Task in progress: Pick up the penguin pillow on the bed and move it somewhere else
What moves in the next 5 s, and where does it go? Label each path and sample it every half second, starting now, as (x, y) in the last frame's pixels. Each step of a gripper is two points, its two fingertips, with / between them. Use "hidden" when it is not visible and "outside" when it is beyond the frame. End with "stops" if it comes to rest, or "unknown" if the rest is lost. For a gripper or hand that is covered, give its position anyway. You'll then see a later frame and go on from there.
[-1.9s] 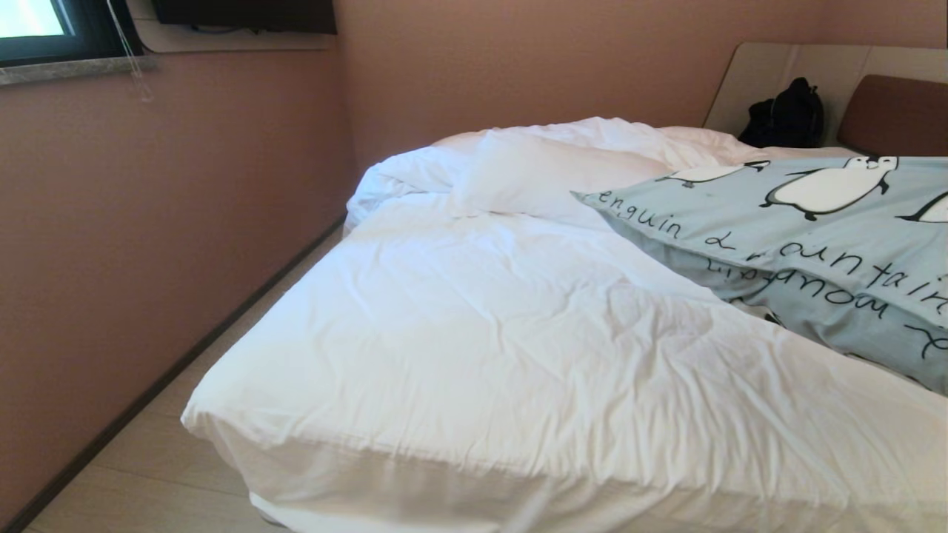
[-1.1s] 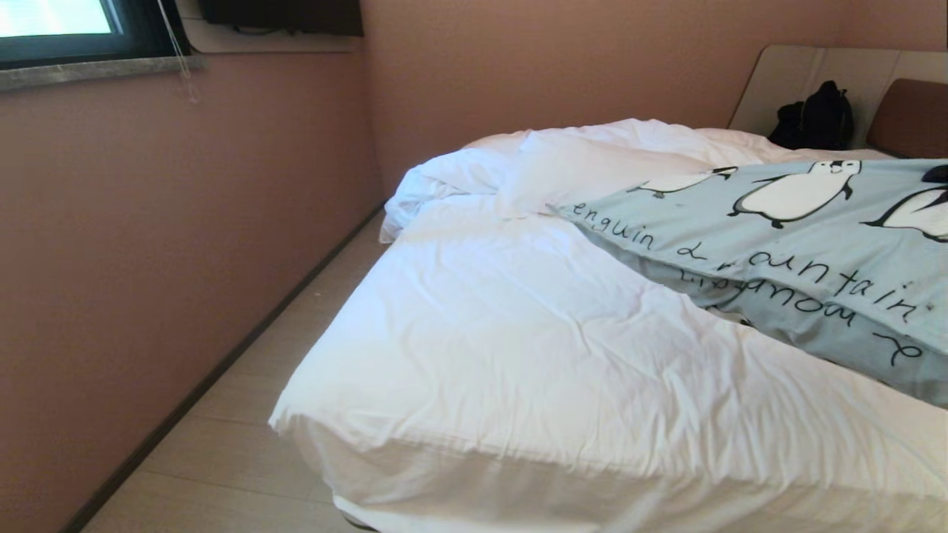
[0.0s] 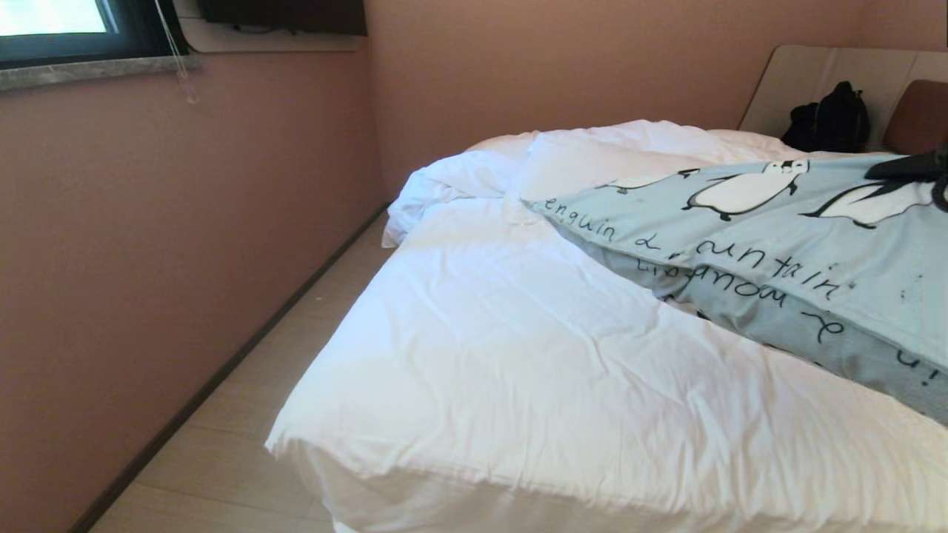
light blue penguin pillow: (875, 259) (832, 270) (763, 271) (696, 277) (637, 295) (610, 320) (609, 345) (610, 352) stops
robot's right gripper: (869, 161)/(869, 162) (822, 165)/(822, 166) (720, 177)/(721, 177) (658, 186)/(658, 187) (605, 220)/(605, 220) (585, 259)/(585, 259) (570, 278)/(599, 283) (576, 240)/(629, 250) (653, 198)/(730, 218) (793, 187)/(871, 213) outside

